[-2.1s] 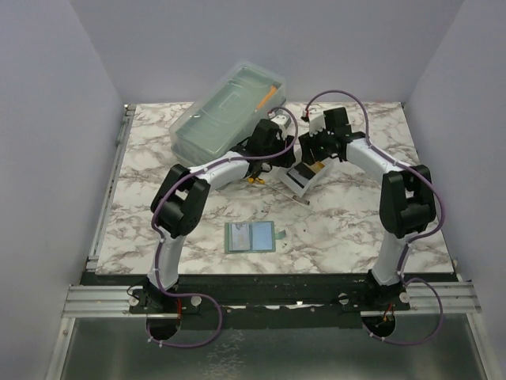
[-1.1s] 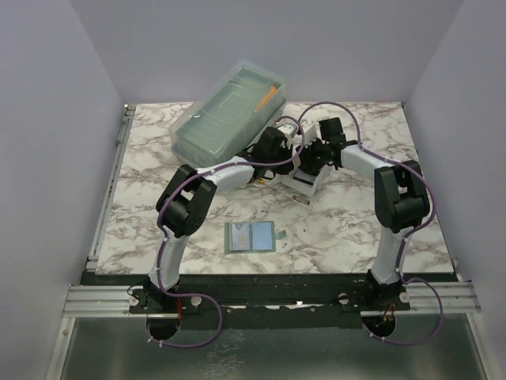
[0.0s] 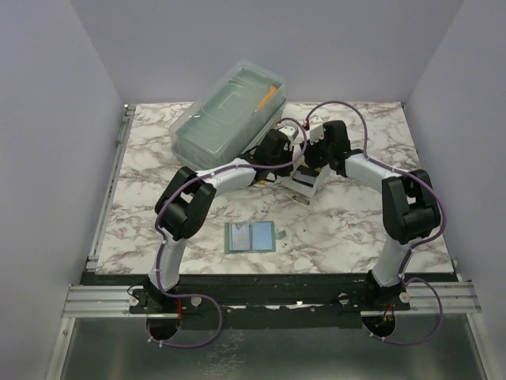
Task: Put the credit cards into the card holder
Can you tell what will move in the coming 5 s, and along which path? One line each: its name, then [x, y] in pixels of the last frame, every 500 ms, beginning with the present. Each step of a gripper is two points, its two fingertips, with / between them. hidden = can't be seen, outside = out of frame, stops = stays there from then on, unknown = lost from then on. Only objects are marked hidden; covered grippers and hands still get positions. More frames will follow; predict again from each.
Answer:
black credit card: [307, 172] [304, 171] [305, 171] [310, 168] [315, 162] [320, 156] [323, 149] [321, 148] [318, 148] [316, 146] [313, 143]
gold credit card: [309, 165] [309, 165] [309, 166] hidden hidden [321, 156] [323, 152] [321, 150] [318, 150] [316, 148] [313, 145]
robot's left gripper: [288, 167]/[289, 167] [281, 161]/[293, 163] [280, 176]/[290, 175] [278, 182]/[286, 181] [277, 184]/[286, 182] [280, 176]/[290, 174] [286, 165]/[296, 163] [298, 158]/[309, 154] [302, 156]/[313, 150] [311, 150]/[314, 147] [308, 143]/[308, 143]
robot's right gripper: [306, 161]/[317, 155] [301, 166]/[312, 163] [299, 180]/[311, 168] [313, 162]/[319, 158] [318, 152]/[318, 152] [321, 152]/[321, 152] [325, 144]/[325, 144] [324, 144]/[324, 144] [318, 145]/[318, 145] [318, 142]/[318, 142] [322, 140]/[323, 146]

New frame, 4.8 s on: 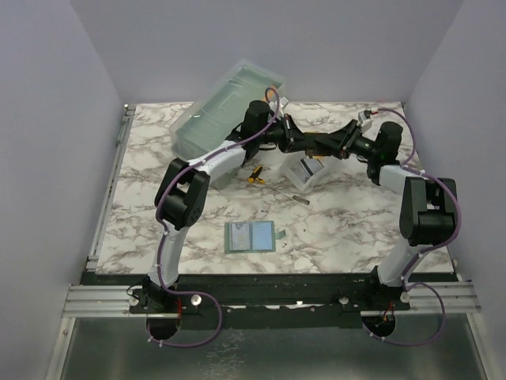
black credit card: [315, 144] [311, 142] [309, 141] [309, 141] [310, 143] [311, 146] [315, 152] [320, 153] [311, 158] [269, 207] [257, 220]
gold credit card: [315, 146] [311, 145] [309, 144] [309, 144] [310, 146] [311, 150] [308, 161] [303, 167] stops
robot's left gripper: [312, 144]/[312, 144] [305, 142]/[305, 141] [305, 142]/[306, 142] [305, 142]/[306, 142] [308, 145]/[308, 144] [307, 148]/[307, 148] [303, 155]/[309, 151] [297, 160]/[309, 153] [280, 165]/[293, 160] [252, 202]/[263, 200] [255, 217]/[255, 217]
robot's right gripper: [318, 139]/[319, 145] [322, 143]/[323, 150] [322, 149]/[322, 152] [322, 148]/[322, 150] [321, 149]/[321, 149] [322, 151]/[322, 151] [324, 153]/[324, 153] [329, 153]/[329, 153] [327, 150]/[327, 150] [269, 204]/[269, 204] [263, 211]/[263, 211]

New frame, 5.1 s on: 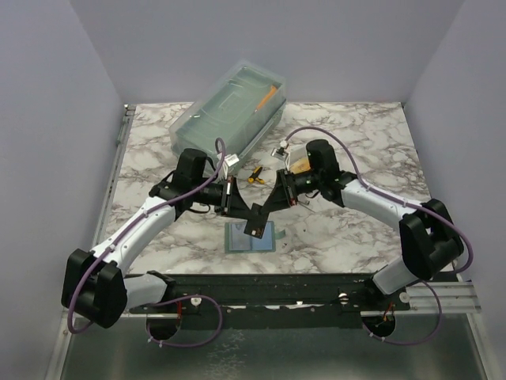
black credit card: [256, 220] [248, 210] [250, 214] [256, 232] [260, 242] [261, 246] [260, 244] [258, 241] [255, 238] [253, 232] [252, 231]
robot's left gripper: [254, 216]/[254, 216] [244, 206]/[244, 206] [238, 212]/[244, 206] [215, 230]/[231, 219] [223, 237]/[237, 229] [222, 238]/[233, 232] [224, 239]/[235, 233] [226, 239]/[237, 234] stops
robot's right gripper: [262, 211]/[262, 211] [254, 214]/[255, 217] [253, 213]/[253, 213] [259, 233]/[259, 233] [263, 243]/[263, 243] [264, 245]/[264, 245] [265, 246]/[265, 246] [262, 242]/[262, 242] [259, 238]/[259, 238] [257, 232]/[257, 232] [255, 232]/[255, 232]

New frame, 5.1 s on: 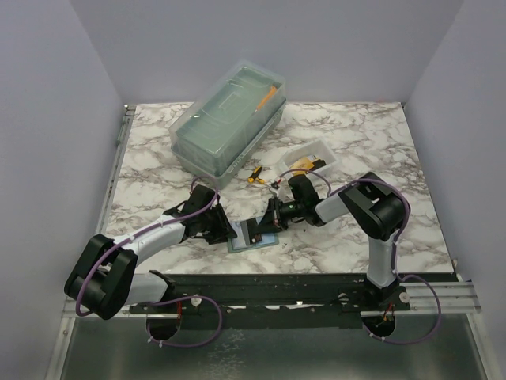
black credit card: [251, 231] [247, 232] [243, 233] [239, 233] [239, 234] [239, 235] hidden hidden hidden hidden hidden
green card holder: [252, 234] [254, 234] [251, 234] [248, 234] [248, 234] [251, 232] [261, 229] [257, 229] [255, 229] [255, 229] [261, 228]
robot's left gripper: [229, 239]/[236, 235] [231, 240]/[238, 236] [224, 242]/[234, 235] [226, 241]/[232, 237] [216, 237]/[232, 223] [226, 235]/[239, 222] [247, 218]/[258, 206] [262, 211]/[276, 200] [226, 212]/[243, 202] [228, 231]/[233, 228] [251, 225]/[256, 222]
robot's right gripper: [254, 232]/[254, 232] [251, 231]/[254, 232] [252, 232]/[254, 233] [244, 236]/[245, 236] [253, 229]/[266, 227] [260, 227]/[264, 227] [255, 228]/[260, 228] [273, 218]/[284, 219] [274, 224]/[282, 225] [280, 225]/[280, 225] [281, 226]/[281, 226]

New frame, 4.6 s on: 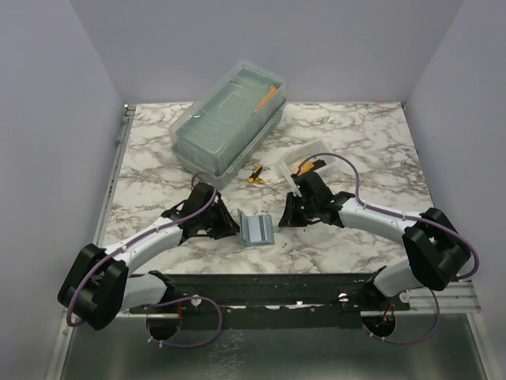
green card holder: [257, 228] [262, 228] [265, 228] [267, 228] [268, 227] stops
robot's left gripper: [234, 232]/[239, 229] [254, 226]/[259, 223] [258, 225]/[262, 223] [259, 224]/[262, 223] [261, 224]/[265, 223] [262, 225]/[266, 224] stops

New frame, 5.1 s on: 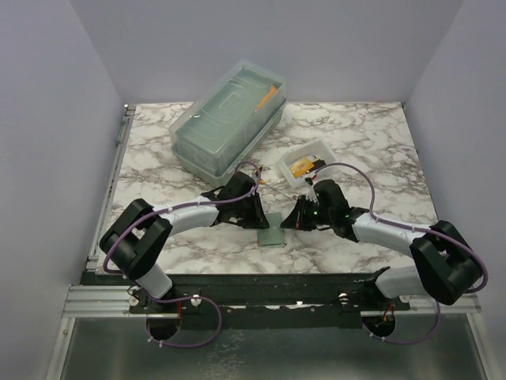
robot's left gripper: [264, 227]/[269, 226] [265, 227]/[272, 226] [272, 220]/[277, 219] [272, 224]/[272, 223] stops
robot's right gripper: [282, 225]/[282, 225] [280, 225]/[280, 225] [279, 226]/[279, 226] [276, 229]/[276, 229] [274, 229]/[274, 229] [275, 222]/[275, 222] [273, 217]/[282, 217] [279, 223]/[286, 223] [281, 225]/[285, 225] [283, 224]/[283, 224] [278, 226]/[278, 226]

